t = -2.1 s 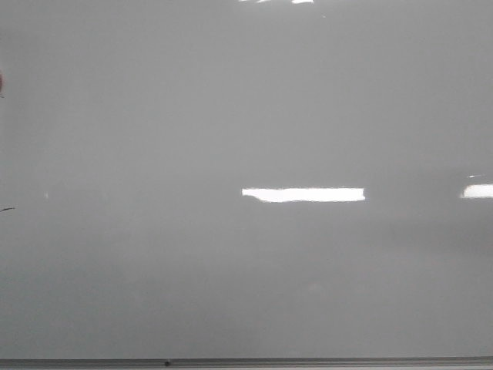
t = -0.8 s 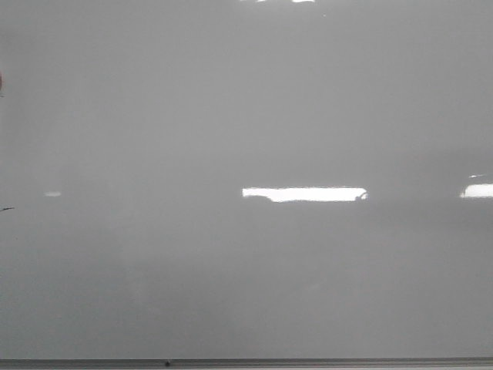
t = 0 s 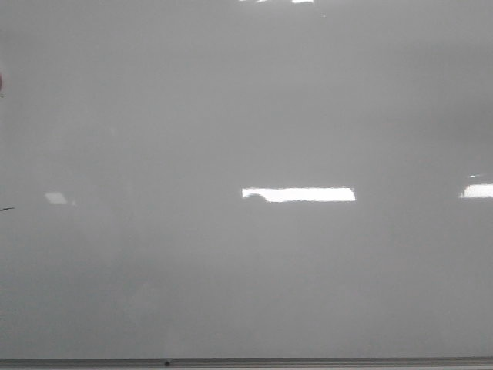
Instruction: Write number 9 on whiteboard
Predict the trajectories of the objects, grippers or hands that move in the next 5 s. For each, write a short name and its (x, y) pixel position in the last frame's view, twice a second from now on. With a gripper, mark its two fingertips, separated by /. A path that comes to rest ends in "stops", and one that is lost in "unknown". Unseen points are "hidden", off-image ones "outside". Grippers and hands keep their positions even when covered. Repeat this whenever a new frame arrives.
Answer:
marker with taped red magnet: (1, 81) (1, 81) (1, 81) (1, 81) (1, 81) hidden hidden hidden (129, 81) (167, 112) (230, 163)
left gripper: outside outside outside outside outside outside outside outside (80, 152)/(96, 131) (111, 187)/(127, 166) (162, 247)/(180, 225)

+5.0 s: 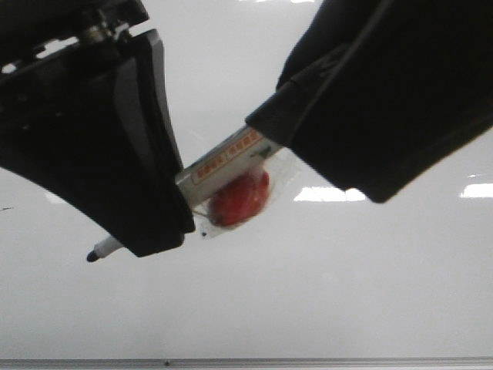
marker with taped red magnet: (230, 163) (230, 163) (279, 158) (438, 65) (438, 39) (390, 31) (338, 76) (363, 54) (360, 150) (391, 134) (423, 115)
left gripper: (162, 247)/(180, 225) (163, 248)/(182, 227) (130, 182)/(155, 125) outside outside outside outside outside outside outside outside
right gripper: (324, 166)/(287, 85) (279, 143)/(254, 98) (323, 139)/(296, 99) outside (454, 34)/(444, 12) (413, 28)/(404, 15) (356, 72)/(345, 56) (382, 51)/(373, 34) (375, 166)/(371, 146) (420, 150)/(414, 123) (465, 131)/(457, 97)

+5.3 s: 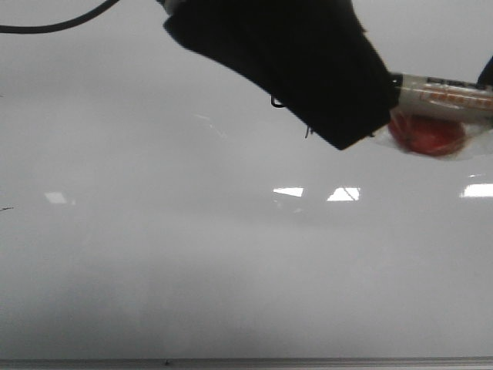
marker with taped red magnet: (443, 104) (276, 73) (109, 41) (10, 34) (5, 61) (1, 87) (1, 101) (2, 106) stops
left gripper: (365, 133)/(387, 102) outside outside outside outside (9, 112)/(2, 124) (7, 108)/(3, 134) outside outside outside outside

